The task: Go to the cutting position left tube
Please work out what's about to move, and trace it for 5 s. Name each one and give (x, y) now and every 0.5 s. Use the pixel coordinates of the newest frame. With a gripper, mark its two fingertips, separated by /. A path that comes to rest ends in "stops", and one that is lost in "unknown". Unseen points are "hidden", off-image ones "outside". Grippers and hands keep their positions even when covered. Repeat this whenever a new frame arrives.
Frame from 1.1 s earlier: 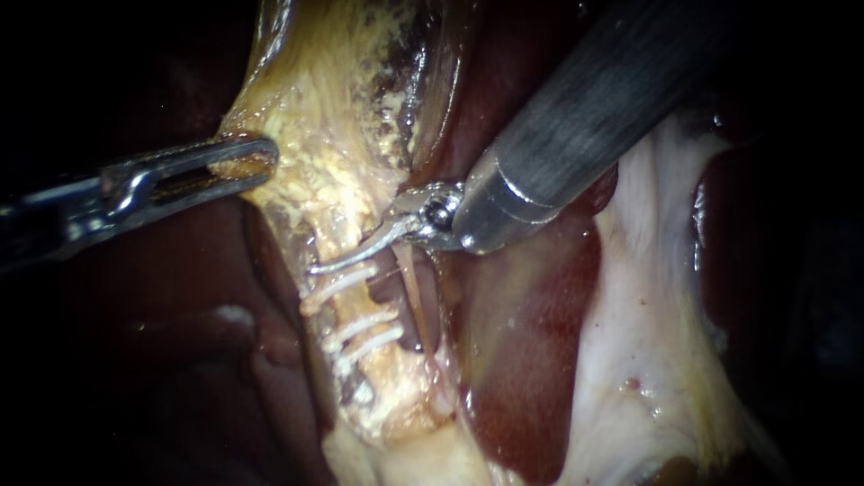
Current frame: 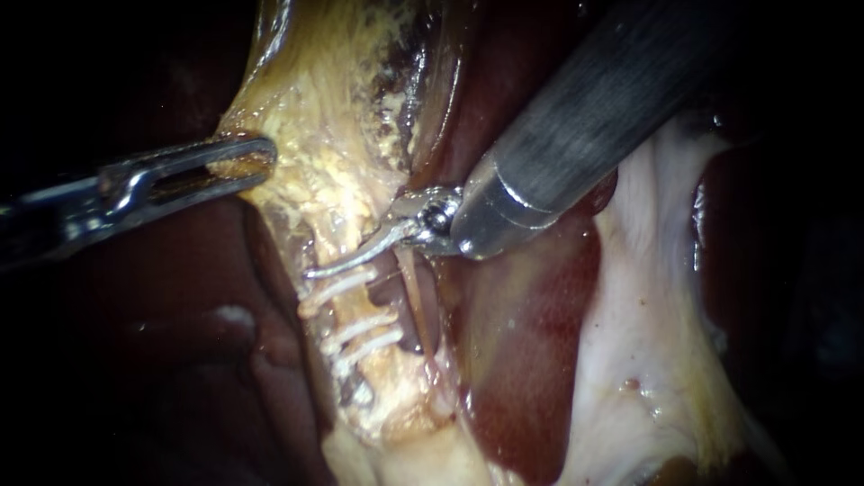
right gripper: (306, 274)/(311, 273) (314, 275)/(318, 273) (310, 291)/(328, 270) (327, 300)/(341, 270) (361, 303)/(355, 272) (396, 305)/(369, 274) (375, 324)/(360, 292) (354, 324)/(349, 295) (330, 336)/(331, 308) (318, 353)/(320, 325) (309, 367)/(312, 339)

